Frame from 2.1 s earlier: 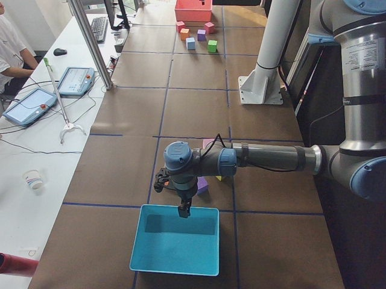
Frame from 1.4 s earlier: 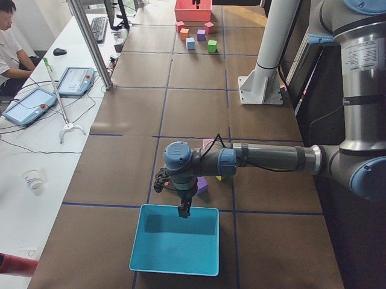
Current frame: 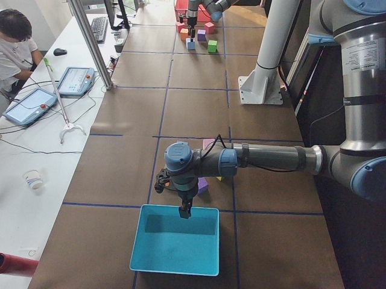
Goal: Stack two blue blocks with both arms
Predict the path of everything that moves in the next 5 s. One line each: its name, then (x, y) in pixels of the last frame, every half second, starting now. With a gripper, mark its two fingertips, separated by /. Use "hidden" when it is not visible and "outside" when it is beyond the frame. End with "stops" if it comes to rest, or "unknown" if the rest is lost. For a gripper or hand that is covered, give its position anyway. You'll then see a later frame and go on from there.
light blue block: (191, 43) (190, 44) (189, 46) (180, 65) (181, 74) (183, 82) (183, 86) stops
left gripper: (184, 218)/(186, 215) (184, 218)/(186, 215) (184, 218)/(186, 215) (184, 218)/(186, 215) (184, 218)/(186, 215) (184, 218)/(186, 215) (180, 212)/(182, 210) (170, 200)/(172, 198) (164, 181)/(167, 179) (165, 164)/(167, 161) (169, 158)/(173, 153)
right gripper: (192, 42)/(192, 38) (190, 45)/(191, 41) (188, 49)/(189, 44) (178, 68)/(179, 63) (178, 76)/(179, 70) (178, 82)/(179, 77) (178, 71)/(179, 66) (176, 37)/(177, 34) outside outside outside

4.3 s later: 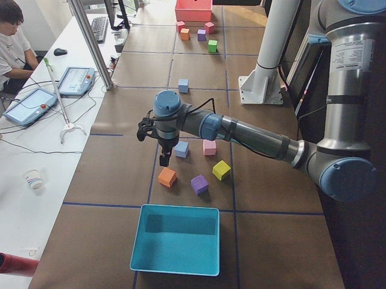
light blue block: (182, 149) (182, 149) (182, 149) (182, 150) (182, 150) (181, 138) (181, 112) (181, 82) (182, 76) stops
left gripper: (163, 166)/(165, 164) (167, 160)/(171, 156) (172, 154)/(176, 148) (175, 153)/(179, 146) (176, 155)/(181, 148) (175, 144)/(181, 136) (176, 117)/(180, 110) (178, 87)/(180, 80) (179, 81)/(181, 74) stops

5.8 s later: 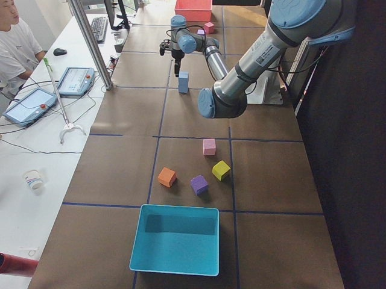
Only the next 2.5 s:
left gripper: (177, 76)/(179, 70) (159, 118)/(162, 115) (152, 158)/(155, 156) (164, 194)/(167, 191) (176, 229)/(179, 226) (178, 237)/(181, 234)

